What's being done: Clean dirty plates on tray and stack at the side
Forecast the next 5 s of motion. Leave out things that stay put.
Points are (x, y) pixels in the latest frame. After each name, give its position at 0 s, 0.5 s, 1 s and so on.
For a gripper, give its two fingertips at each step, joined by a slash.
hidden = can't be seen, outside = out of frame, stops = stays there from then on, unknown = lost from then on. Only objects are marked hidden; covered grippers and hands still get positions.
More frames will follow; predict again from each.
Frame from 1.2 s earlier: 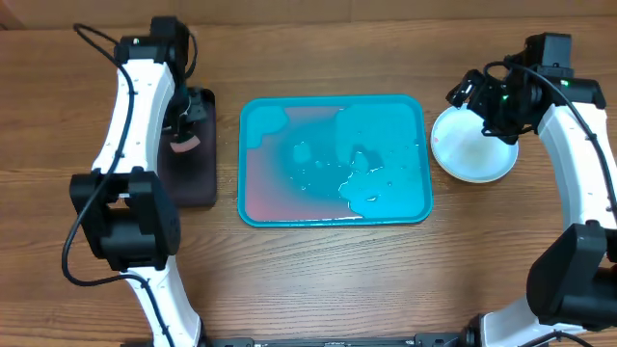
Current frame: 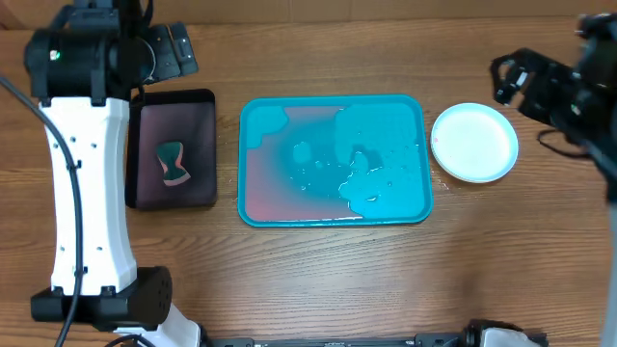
robot's left gripper: (122, 70)/(181, 53) (125, 72)/(183, 56) (125, 72)/(184, 56) (126, 72)/(184, 56) (126, 72)/(184, 56) (126, 72)/(184, 56) (126, 74)/(184, 57) (109, 46)/(176, 36) (138, 142)/(199, 140) (162, 191)/(217, 193) (168, 200)/(221, 204)
robot's right gripper: (488, 65)/(543, 83) (500, 99)/(562, 115) (465, 106)/(527, 100) (436, 191)/(490, 179) (433, 201)/(485, 188) stops

